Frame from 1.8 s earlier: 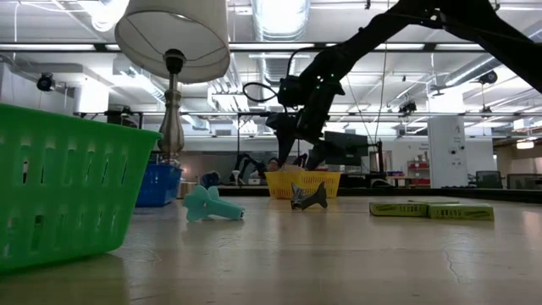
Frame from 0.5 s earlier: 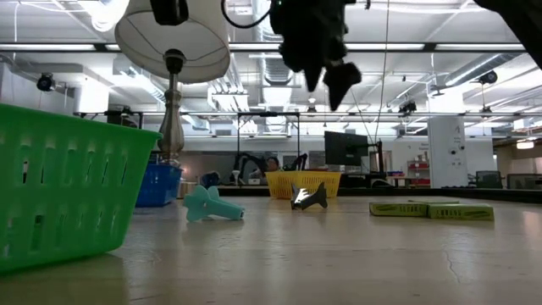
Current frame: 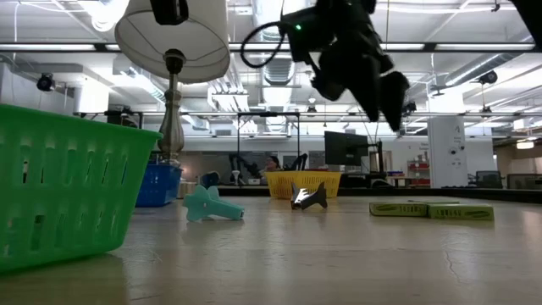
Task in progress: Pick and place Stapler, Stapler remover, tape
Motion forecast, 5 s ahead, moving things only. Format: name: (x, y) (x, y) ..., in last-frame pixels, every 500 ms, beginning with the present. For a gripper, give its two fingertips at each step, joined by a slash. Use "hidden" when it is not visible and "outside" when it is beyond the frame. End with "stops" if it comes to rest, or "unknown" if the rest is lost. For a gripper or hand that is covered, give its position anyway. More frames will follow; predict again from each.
green staple box: (434, 206) (434, 206) (434, 206) (427, 206) (420, 206) (415, 207) (411, 202) (401, 189) (307, 65) hidden hidden
robot's right gripper: (379, 120)/(398, 129) (452, 157)/(424, 165) (470, 211)/(430, 208) (447, 211)/(425, 209) (423, 195)/(399, 196) (437, 205)/(394, 204) (438, 214)/(406, 212) (418, 194)/(406, 193) (308, 75)/(305, 80) outside outside

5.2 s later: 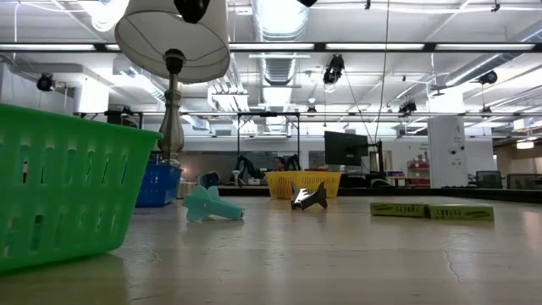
green staple box: hidden hidden hidden hidden (184, 25) (150, 60) (132, 92) hidden hidden hidden hidden
blue plastic basket: (142, 185) (142, 185) (142, 185) (142, 185) (142, 185) (142, 185) (142, 185) (142, 185) (137, 185) (131, 185) (125, 185)
robot's left gripper: outside outside outside outside (178, 28)/(177, 14) (146, 55)/(144, 43) (131, 102)/(130, 94) (141, 146)/(143, 142) (141, 159)/(142, 156) (138, 173)/(140, 171) (122, 180)/(125, 172)
robot's right gripper: outside outside outside outside outside/(261, 1) outside outside outside outside/(240, 1) outside outside

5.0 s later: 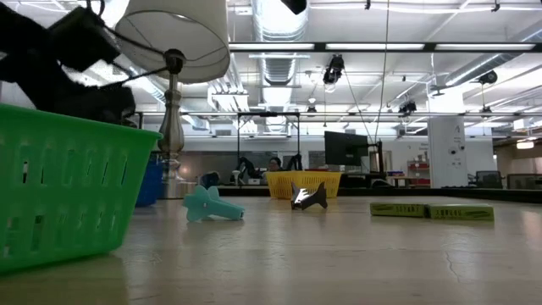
green staple box: (461, 212) (461, 212) (461, 212) (461, 212) (461, 212) (446, 197) (373, 120) (301, 44) (249, 8) (231, 1) (227, 3)
robot's left gripper: (122, 180)/(125, 172) (151, 126)/(155, 110) (167, 88)/(172, 64) (169, 85)/(174, 59) (171, 84)/(176, 58) (173, 82)/(178, 54) (184, 64)/(187, 31) (193, 40)/(191, 1) (208, 10)/outside (219, 10)/outside (218, 4)/outside
robot's right gripper: outside outside/(247, 11) (380, 124)/(377, 136) (457, 181)/(442, 189) (471, 214)/(454, 218) (485, 225)/(471, 226) (477, 205)/(470, 208) (307, 54)/(308, 66) (239, 1)/(243, 16) outside outside/(231, 3)

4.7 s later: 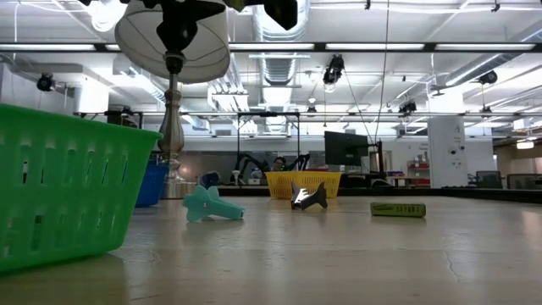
green staple box: (230, 0) (225, 5) (220, 10) (214, 15) hidden hidden hidden hidden hidden hidden hidden
robot's left gripper: (220, 10)/outside (218, 1)/outside (218, 2)/outside (208, 20)/(206, 3) (155, 96)/(161, 88) (122, 138)/(131, 131) (123, 160)/(132, 154) (113, 167)/(128, 152) (152, 98)/(164, 73) (170, 55)/(178, 28) (171, 61)/(179, 34)
robot's right gripper: outside/(228, 1) outside/(231, 3) outside/(231, 4) outside/(250, 14) (264, 3)/(266, 27) (274, 23)/(275, 42) (267, 24)/(270, 42) (268, 26)/(271, 44) (332, 114)/(333, 127) (409, 190)/(402, 197) (421, 214)/(412, 219)

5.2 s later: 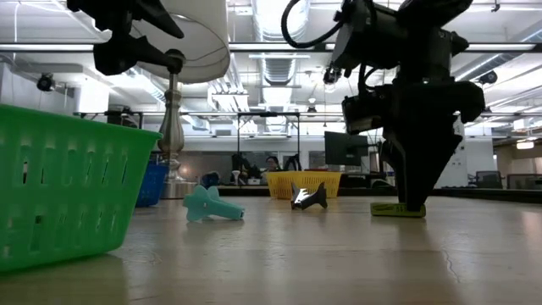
green staple box: (398, 209) (396, 209) (342, 160) (269, 63) (232, 0) (231, 0) (230, 1) (230, 0) (215, 2) (155, 72) hidden
robot's left gripper: (172, 64)/(180, 37) (173, 70)/(183, 45) (188, 47)/(192, 18) (197, 25)/outside (206, 3)/outside outside outside outside (209, 1)/outside (150, 65)/(152, 53) (106, 147)/(112, 143)
robot's right gripper: (422, 222)/(412, 223) (413, 223)/(406, 219) (361, 176)/(358, 178) (252, 43)/(255, 54) outside/(235, 8) outside/(234, 6) outside/(235, 10) outside/(234, 9) (236, 0)/(243, 22) (243, 5)/(251, 31) (243, 6)/(251, 30)

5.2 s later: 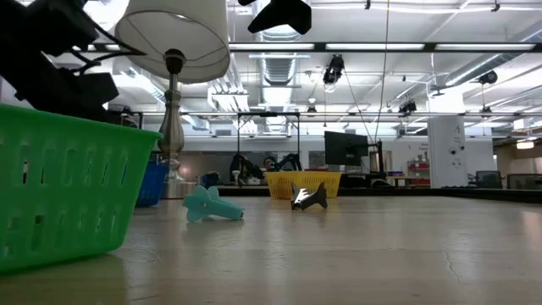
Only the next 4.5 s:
robot's left gripper: (111, 157)/(119, 154) (97, 182)/(108, 177) (104, 168)/(122, 154) (150, 93)/(162, 66) (170, 55)/(180, 24) stops
robot's right gripper: (243, 6)/(251, 30) (242, 6)/(251, 30) (242, 13)/(251, 35) (269, 66)/(277, 83) (304, 142)/(325, 155) (305, 155)/(324, 165) (309, 172)/(328, 183) (316, 185)/(331, 194) (326, 193)/(334, 197) (330, 194)/(330, 195)

